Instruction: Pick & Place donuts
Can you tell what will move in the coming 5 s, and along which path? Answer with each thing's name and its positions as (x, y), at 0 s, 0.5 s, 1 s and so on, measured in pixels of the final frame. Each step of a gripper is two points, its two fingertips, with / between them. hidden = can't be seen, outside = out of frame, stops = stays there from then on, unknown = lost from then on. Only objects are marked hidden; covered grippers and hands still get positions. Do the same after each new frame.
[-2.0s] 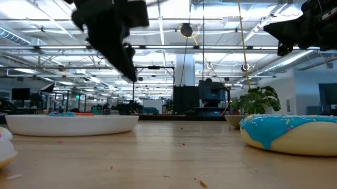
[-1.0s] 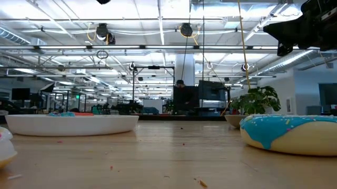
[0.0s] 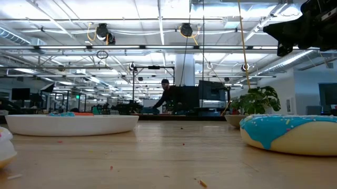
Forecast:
white frosted donut: (2, 148) (2, 148) (2, 148) (2, 148) (2, 148) (22, 106) (46, 53) (71, 1) (95, 12) (105, 60) (102, 100)
robot's left gripper: outside outside (59, 13)/outside (41, 79)/outside (22, 116)/outside (12, 159)/outside outside (87, 7)/outside (111, 5)/outside (126, 72)/(119, 68) (109, 110)/(101, 111)

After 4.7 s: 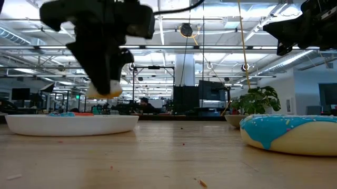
white frosted donut: (104, 89) (100, 108) (99, 117) (101, 120) stops
robot's left gripper: (118, 96)/(110, 94) (113, 113)/(106, 114) (109, 120)/(102, 123) (120, 111)/(105, 115) (109, 29)/(99, 24) (122, 18)/(122, 18) (106, 46)/(106, 46) (95, 48)/(95, 48) (95, 44)/(95, 44) (97, 49)/(97, 49) (97, 50)/(97, 49)
robot's right gripper: (267, 29)/(267, 29) (267, 29)/(267, 29) (267, 29)/(267, 29) (267, 29)/(267, 29) (267, 30)/(267, 30) (267, 31)/(267, 31) (267, 31)/(267, 31) (266, 35)/(266, 35) (263, 18)/(263, 18) (266, 40)/(266, 40) (318, 59)/(318, 59)

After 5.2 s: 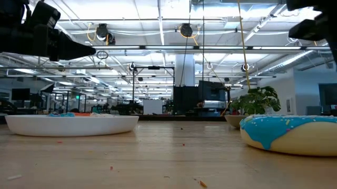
chocolate frosted donut: hidden hidden hidden hidden (336, 110) (302, 58) (284, 54) (275, 84) (267, 113) (265, 119) (265, 119)
robot's right gripper: outside outside/(336, 79) outside outside outside (308, 45)/(305, 46) (260, 59)/(259, 59) (261, 96)/(261, 96) (262, 111)/(261, 111) (261, 99)/(259, 97) (266, 62)/(263, 65)

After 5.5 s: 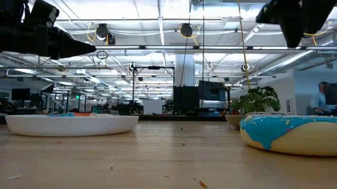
pink frosted donut: hidden hidden hidden hidden hidden hidden (296, 47) (299, 92) (303, 108) (310, 115) (315, 114)
tan plate: (284, 123) (284, 123) (284, 123) (284, 123) (284, 123) (284, 123) (284, 123) (284, 123) (284, 123) (287, 123) (292, 123)
robot's right gripper: (306, 31)/(292, 40) (336, 34)/(322, 39) outside outside outside outside (286, 49)/(285, 49) (293, 96)/(292, 96) (291, 102)/(290, 101) (295, 109)/(293, 109) (307, 107)/(297, 105)

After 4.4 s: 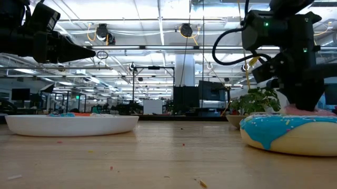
blue frosted donut: (296, 135) (296, 135) (296, 135) (296, 135) (296, 135) (296, 135) (296, 135) (296, 135) (290, 129) (276, 115) (264, 100)
tan plate: (286, 123) (291, 123) (294, 124) stops
robot's right gripper: (296, 109)/(295, 109) (304, 107)/(295, 106) (307, 101)/(294, 100) (288, 74)/(278, 76) (262, 68)/(259, 69) (252, 64)/(249, 67) (270, 58)/(240, 70) (274, 94)/(244, 98) (280, 126)/(251, 123) (267, 127)/(253, 126) (241, 60)/(237, 61)

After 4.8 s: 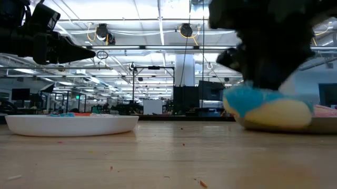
pink frosted donut: (315, 114) (315, 114) (316, 115) (322, 118) (326, 119) stops
blue frosted donut: (267, 107) (260, 90) (256, 82) (272, 106) (277, 112) stops
robot's left gripper: (97, 53)/(97, 53) (97, 53)/(97, 53) (97, 55)/(97, 55) (97, 54)/(97, 54) (97, 54)/(97, 54) (97, 54)/(97, 54) (97, 54)/(97, 54) (97, 55)/(97, 56) (94, 33)/(94, 33) (89, 17)/(89, 17) (93, 25)/(93, 25)
robot's right gripper: (251, 94)/(249, 94) (238, 43)/(237, 43) (254, 76)/(254, 76) (266, 101)/(265, 100) (271, 104)/(270, 103) (270, 102)/(261, 100) (269, 93)/(259, 92) (248, 15)/(243, 21) (266, 6)/(266, 6) (274, 13)/(274, 13) (274, 28)/(274, 28)

